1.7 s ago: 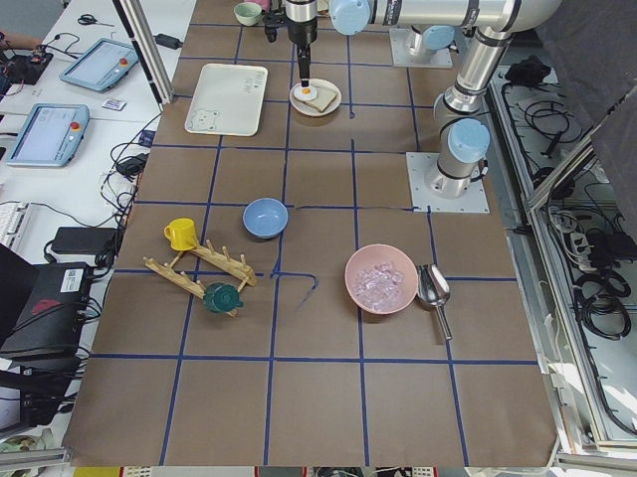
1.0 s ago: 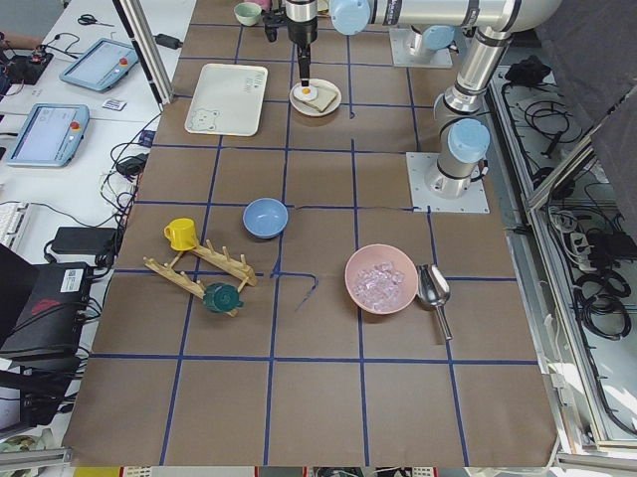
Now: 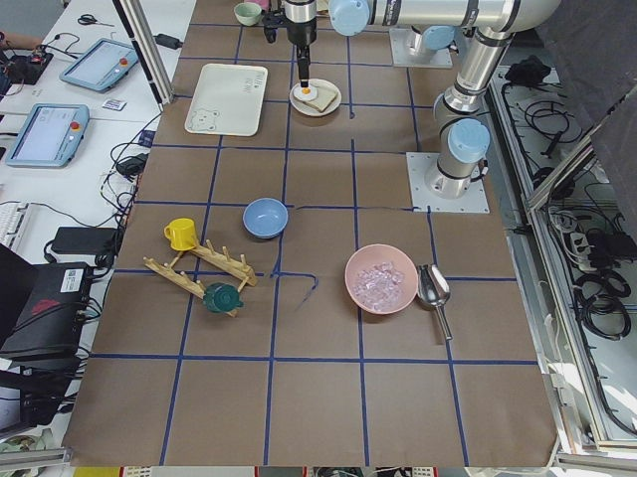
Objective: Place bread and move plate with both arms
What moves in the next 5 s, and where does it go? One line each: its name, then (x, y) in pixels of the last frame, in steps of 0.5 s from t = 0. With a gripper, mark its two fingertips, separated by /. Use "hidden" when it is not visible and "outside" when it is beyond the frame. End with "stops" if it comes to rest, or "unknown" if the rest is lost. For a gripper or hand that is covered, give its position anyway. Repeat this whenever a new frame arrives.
robot's left gripper: (305, 88)/(304, 68) (305, 91)/(304, 71) (306, 93)/(304, 73) (307, 93)/(306, 73) (314, 94)/(312, 74) stops
robot's right gripper: outside outside outside outside outside outside outside outside outside (311, 3)/outside (311, 2)/outside

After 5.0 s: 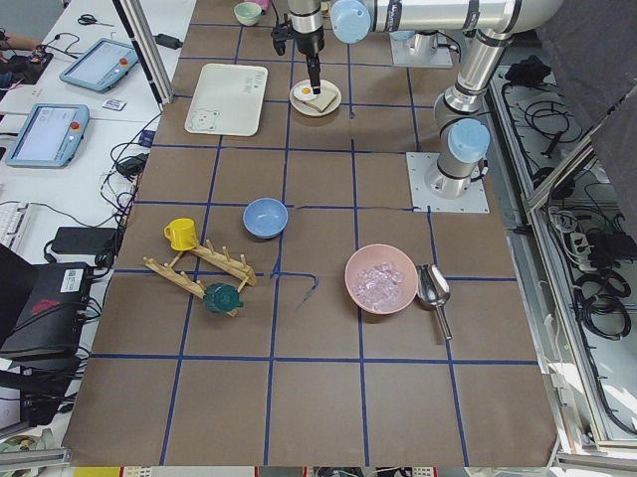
plain bread slice: hidden hidden hidden hidden hidden (305, 57) (307, 67) (310, 78) (313, 89) (313, 92) (313, 94)
robot's right gripper: (311, 2)/outside outside outside outside (296, 3)/(296, 2) (306, 43)/(307, 42) (318, 79)/(319, 78) (314, 82)/(315, 81) (316, 83)/(317, 83) (312, 79)/(316, 77) (303, 71)/(313, 64)

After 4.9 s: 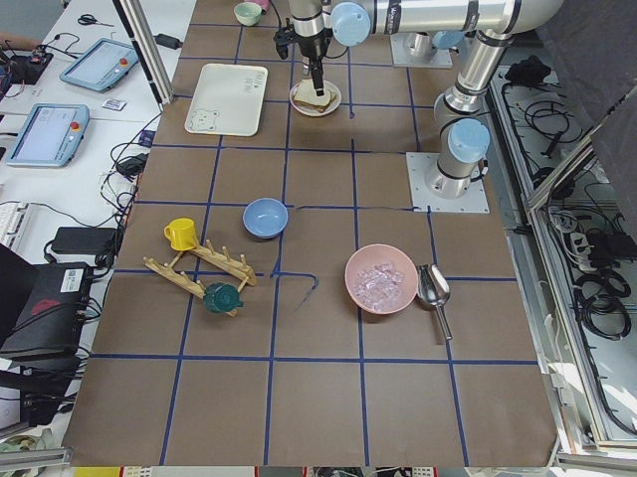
robot's left gripper: (321, 96)/(318, 76) (320, 97)/(317, 77) (314, 97)/(313, 77) (304, 104)/(304, 84) (301, 106)/(302, 87) (304, 116)/(306, 99) (310, 117)/(311, 104) (311, 119)/(312, 106) (311, 119)/(313, 108) (312, 119)/(313, 113) (312, 118)/(313, 115)
robot's right gripper: (304, 73)/(314, 66) (296, 56)/(305, 46) (288, 23)/(294, 9) outside outside stops

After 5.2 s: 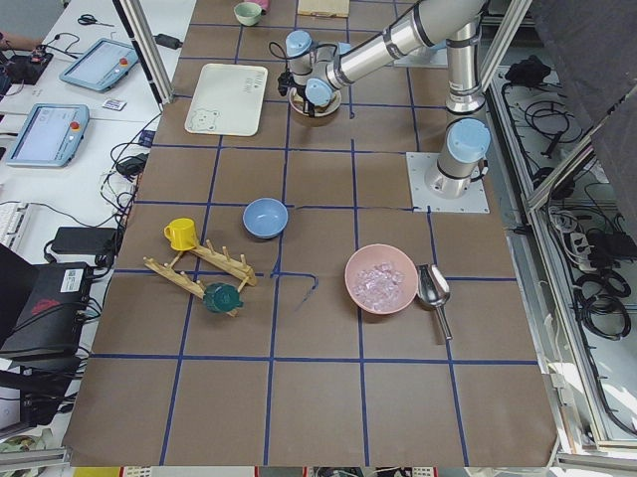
round cream plate: (316, 97) (303, 91) (291, 86) (273, 84) (247, 86) (228, 89) stops
plain bread slice: (313, 94) (301, 88) (289, 82) (271, 80) (245, 82) (226, 85) (227, 87) stops
bread slice with fried egg: (317, 97) hidden hidden hidden hidden hidden hidden hidden (230, 94) stops
robot's left gripper: (312, 116)/(312, 116) (309, 110)/(310, 109) (300, 101)/(300, 101) (279, 97)/(279, 96) (247, 98)/(247, 97) (233, 105)/(232, 104) (233, 109)/(232, 105) (234, 111)/(230, 91) (243, 103)/(241, 82) (271, 89)/(269, 68) (298, 98)/(295, 79)

